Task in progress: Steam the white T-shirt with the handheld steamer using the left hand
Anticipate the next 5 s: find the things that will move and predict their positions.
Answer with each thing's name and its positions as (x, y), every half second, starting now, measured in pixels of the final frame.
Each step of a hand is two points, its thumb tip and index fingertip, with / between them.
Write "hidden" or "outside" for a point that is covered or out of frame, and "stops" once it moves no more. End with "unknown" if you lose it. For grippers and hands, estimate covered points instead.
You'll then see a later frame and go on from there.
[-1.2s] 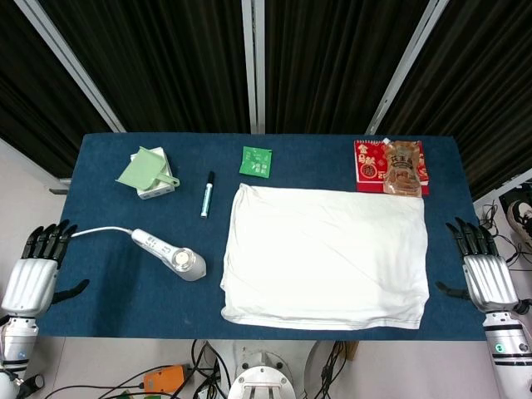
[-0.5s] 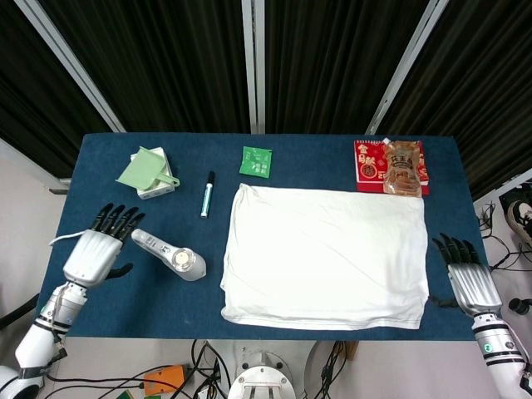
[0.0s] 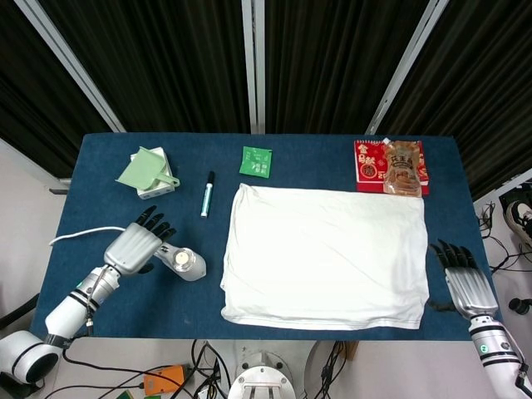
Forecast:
white handheld steamer: (171, 256) (171, 256) (171, 257) (169, 261) (168, 266) (173, 262) (193, 254) (245, 259) (260, 254) (248, 239) (227, 227)
left robot hand: (153, 266)/(175, 230) (153, 266)/(172, 237) (154, 268)/(170, 242) (156, 272)/(169, 248) (157, 278)/(167, 256) (163, 273)/(172, 251) (183, 263)/(193, 243) (232, 265)/(245, 253) (248, 261)/(261, 248) (238, 248)/(249, 233) (219, 239)/(225, 222)
right robot hand: (428, 303)/(430, 244) (426, 303)/(428, 245) (425, 302)/(427, 245) (425, 301)/(428, 244) (426, 301)/(430, 244) (416, 304)/(415, 248) (403, 306)/(392, 258) (402, 298)/(388, 266) (401, 296)/(385, 267) (400, 294)/(384, 265) (398, 291)/(383, 262)

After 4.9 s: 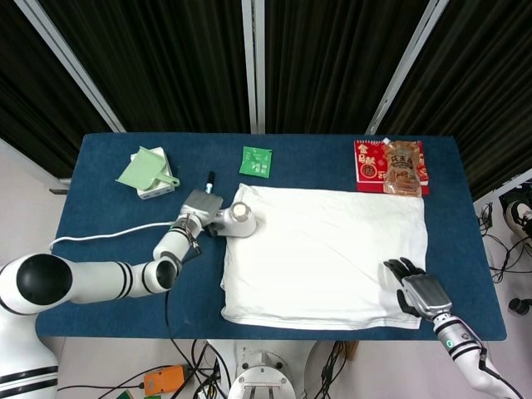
white handheld steamer: (222, 220) (247, 254) (234, 266) (217, 255) (261, 243) (278, 242) (269, 233) (237, 218) (209, 221) (161, 237) (162, 239)
left robot hand: (214, 233)/(220, 215) (238, 263)/(246, 248) (227, 275)/(235, 259) (211, 267)/(217, 249) (254, 252)/(258, 236) (271, 252)/(280, 236) (264, 244)/(273, 227) (233, 230)/(237, 212) (204, 234)/(206, 215) (159, 251)/(158, 232) (162, 252)/(155, 225)
right robot hand: (399, 291)/(384, 263) (396, 289)/(381, 261) (396, 288)/(380, 259) (397, 287)/(382, 259) (401, 287)/(387, 259) (405, 289)/(391, 260) (407, 289)/(393, 260) (407, 288)/(394, 259) (414, 283)/(401, 253) (424, 274)/(412, 242) (430, 273)/(421, 238)

